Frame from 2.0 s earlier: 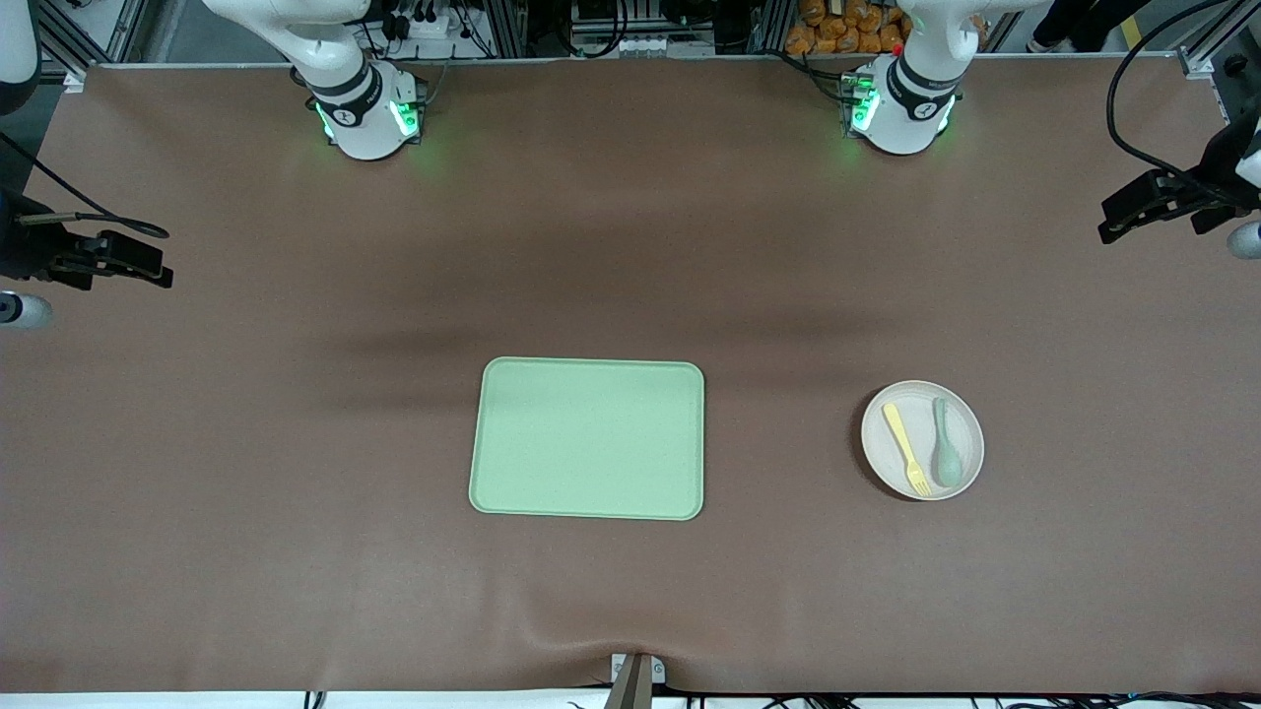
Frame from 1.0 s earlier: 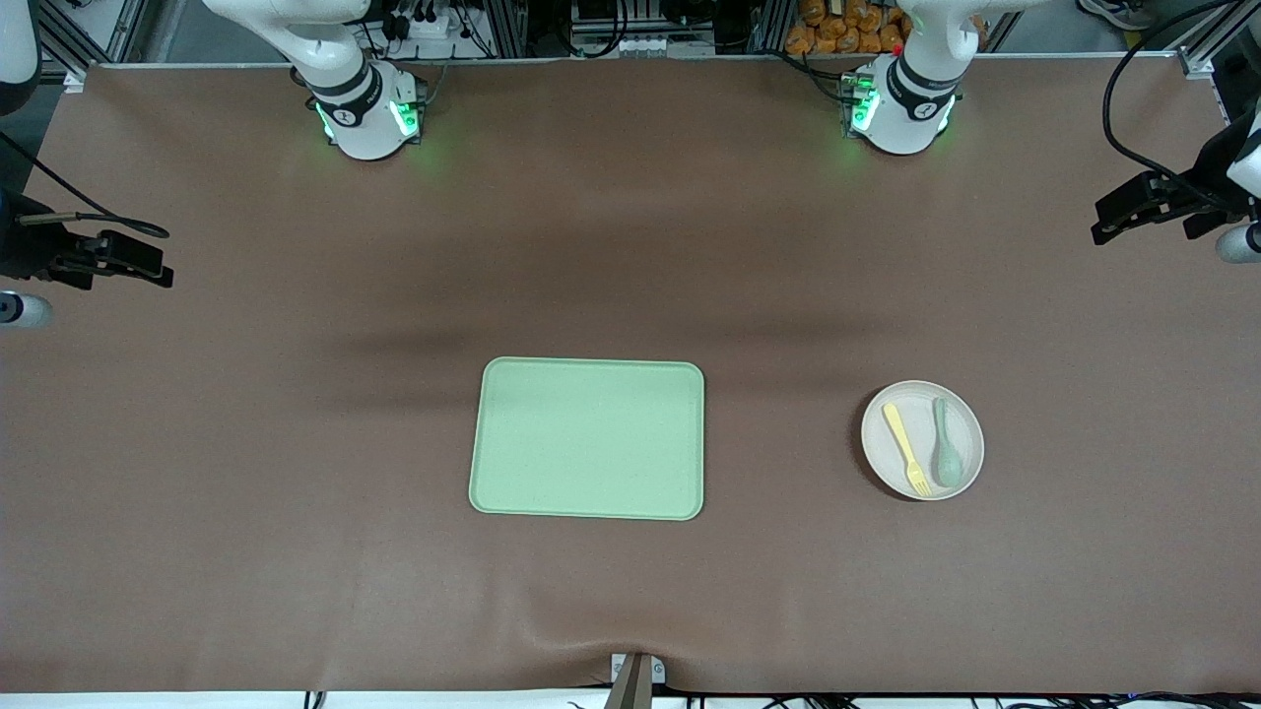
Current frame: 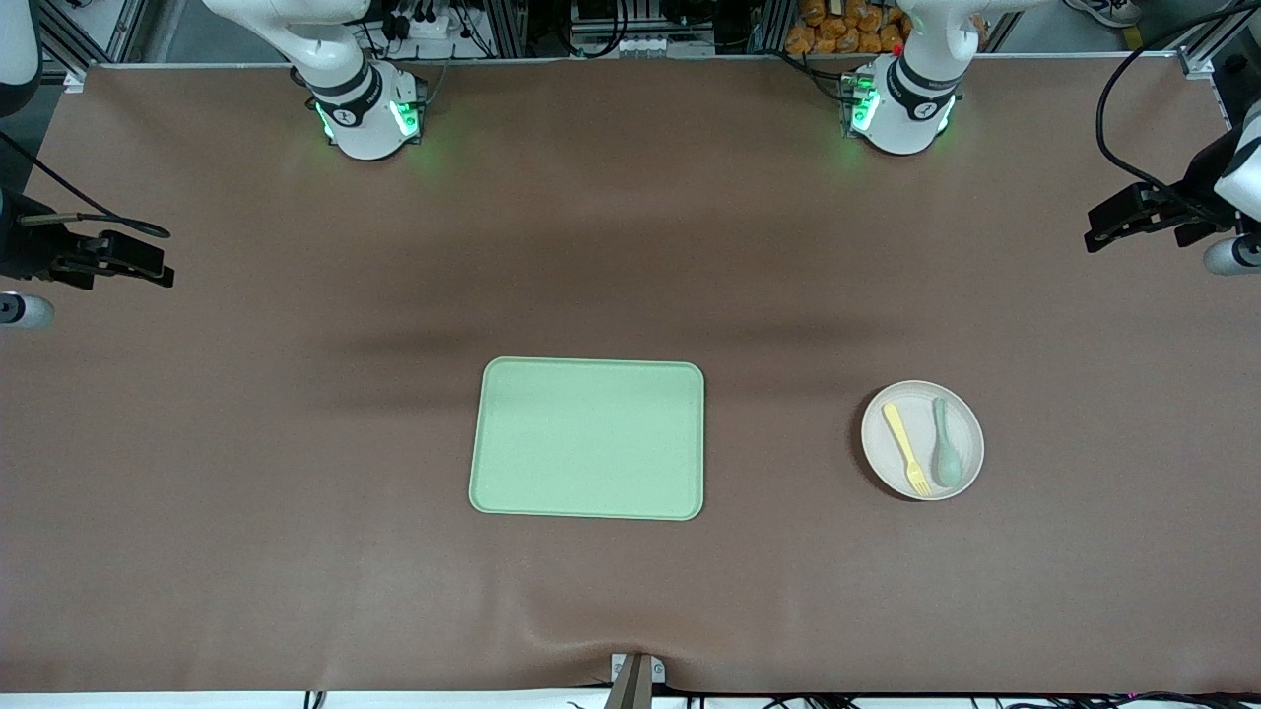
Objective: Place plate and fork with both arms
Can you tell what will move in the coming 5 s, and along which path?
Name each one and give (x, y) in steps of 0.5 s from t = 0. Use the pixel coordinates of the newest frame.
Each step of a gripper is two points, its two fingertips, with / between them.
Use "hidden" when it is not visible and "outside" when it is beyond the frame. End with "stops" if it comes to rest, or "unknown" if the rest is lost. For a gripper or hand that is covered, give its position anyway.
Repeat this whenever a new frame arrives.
round beige plate: (922, 439) (922, 439) (922, 439) (922, 439) (922, 439) (922, 439) (922, 439) (896, 444) (860, 450) (806, 447) (725, 430)
yellow fork: (906, 451) (906, 451) (906, 451) (906, 451) (906, 451) (906, 451) (906, 451) (880, 454) (844, 459) (790, 455) (709, 437)
pale green spoon: (946, 445) (946, 445) (946, 445) (946, 445) (946, 445) (946, 445) (946, 445) (920, 449) (885, 454) (833, 453) (750, 440)
robot's left gripper: (1091, 246)/(1174, 240) (1081, 263)/(1162, 257) (1050, 332)/(1119, 325) (1000, 405)/(1058, 398) (962, 429)/(1010, 420) (962, 431)/(995, 425) (966, 430)/(987, 425) (969, 433)/(971, 432) (920, 437)/(922, 437) (868, 441)/(870, 441) (761, 421)/(763, 421)

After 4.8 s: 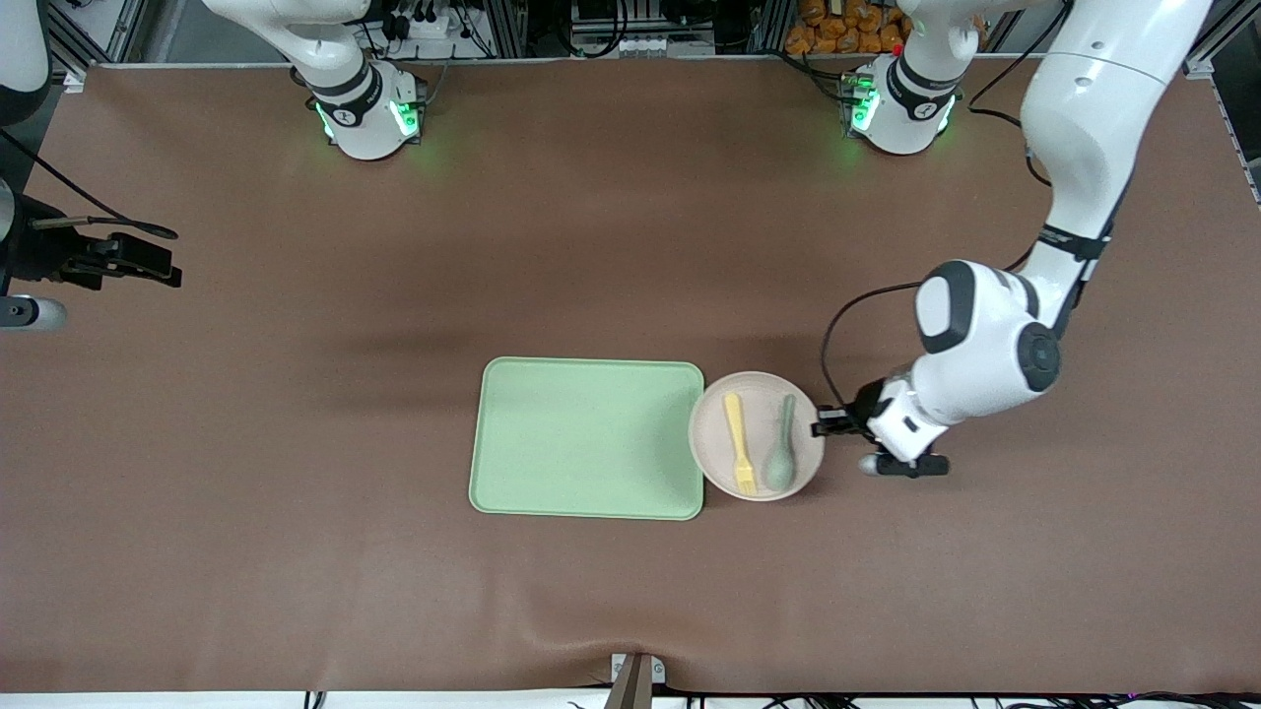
round beige plate: (757, 435) (687, 423) (645, 419) stops
yellow fork: (739, 443) (672, 429) (631, 425) stops
pale green spoon: (782, 445) (712, 434) (669, 431) stops
robot's left gripper: (814, 432)/(816, 432) (718, 415)/(720, 416) (695, 419)/(697, 419) (691, 424)/(695, 425) (687, 443)/(727, 446) (752, 456)/(805, 458) (945, 409)/(1013, 407) (1055, 317)/(1136, 308) (1073, 268)/(1155, 258) (1051, 259)/(1129, 250) (1031, 256)/(1108, 250)
robot's right gripper: (104, 282)/(177, 279) (106, 283)/(179, 279) (110, 284)/(183, 280) (156, 303)/(228, 295) (237, 337)/(306, 322) (315, 349)/(380, 330) (411, 369)/(469, 345) (531, 396)/(581, 365) (587, 422)/(633, 391) (604, 417)/(651, 390) (601, 417)/(647, 391)

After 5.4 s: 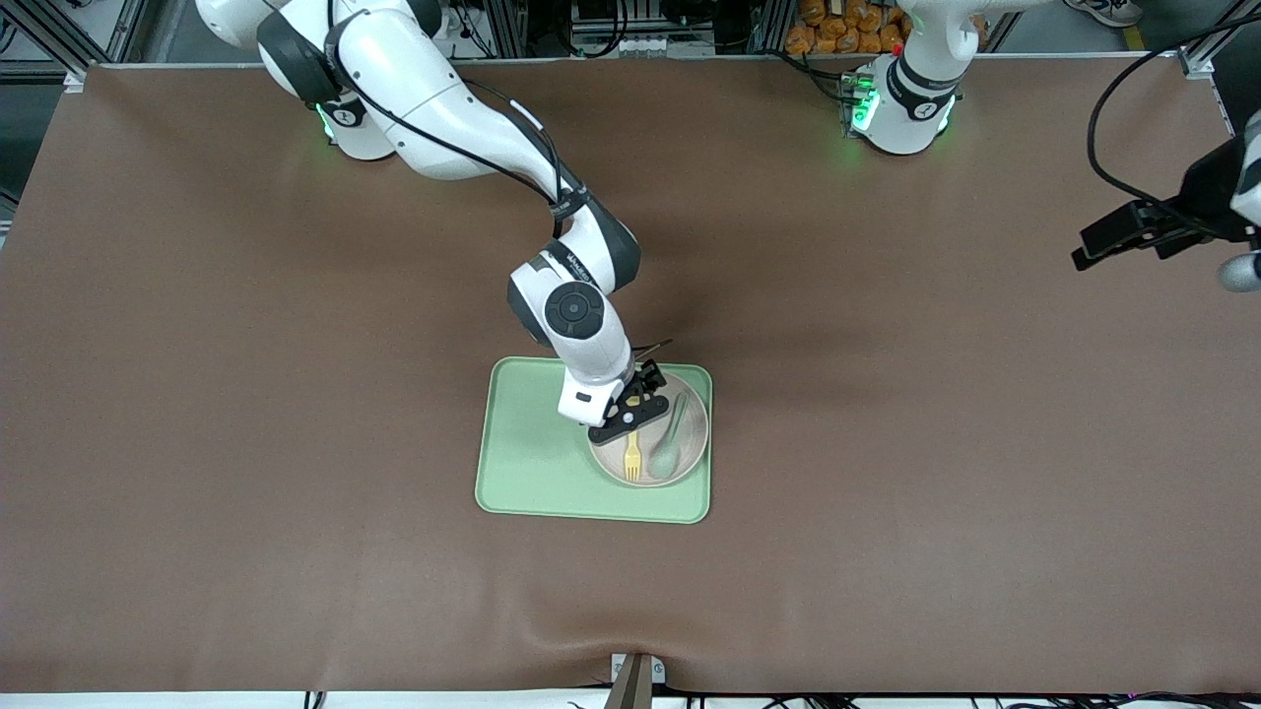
yellow fork: (633, 433) (633, 433) (637, 435) (639, 434) (641, 433) (642, 431) (637, 421) (606, 428) (554, 443) (525, 449) (524, 448)
robot's left gripper: (1078, 263)/(1153, 252) (1101, 264)/(1180, 251) (1092, 261)/(1173, 248) stops
robot's right gripper: (601, 419)/(648, 396) (609, 416)/(656, 396) (622, 414)/(646, 403) (629, 412)/(641, 407) (633, 415)/(645, 409) (624, 403)/(636, 398) (616, 382)/(628, 378) (604, 381)/(617, 377) (541, 412)/(554, 411) (519, 421)/(531, 421) (521, 419)/(534, 419)

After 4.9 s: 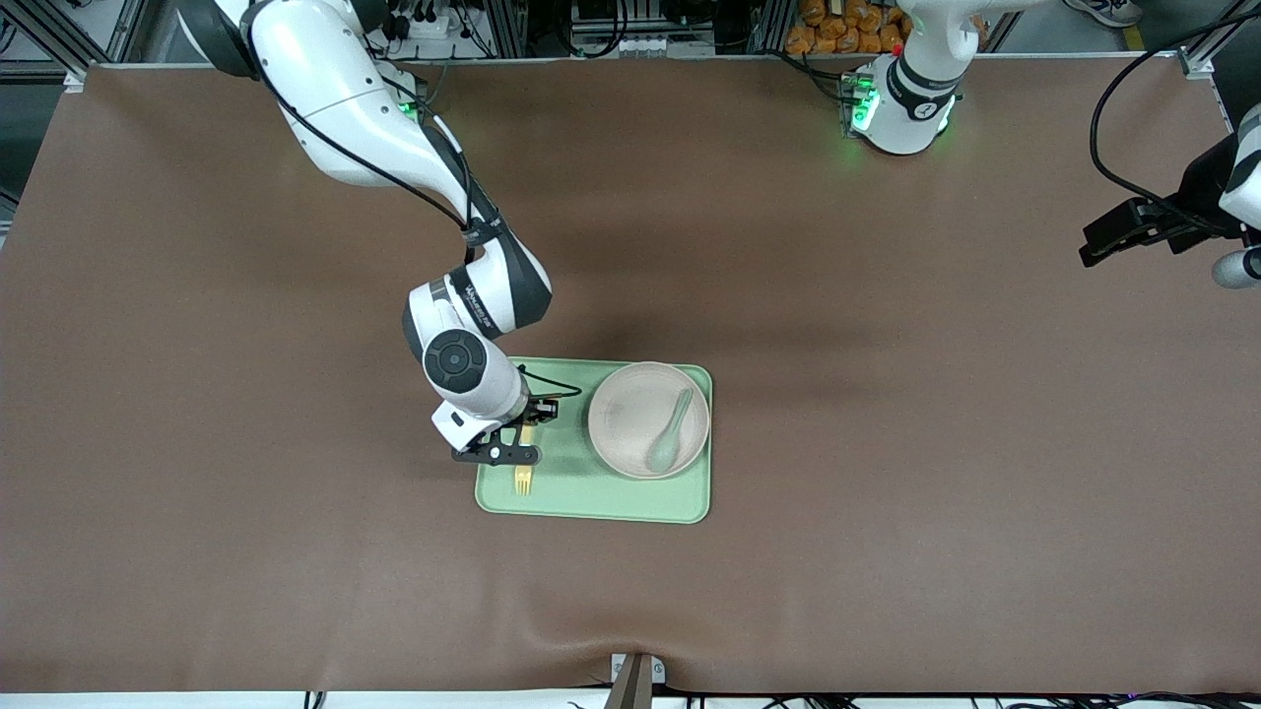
robot's right gripper: (521, 419)/(533, 419) (521, 418)/(533, 418) (517, 415)/(529, 415) (519, 411)/(531, 412) (516, 411)/(533, 412) (496, 408)/(546, 410) (434, 395)/(491, 397) (285, 382)/(346, 379) (109, 325)/(178, 318) (71, 251)/(146, 251) (61, 244)/(140, 245)

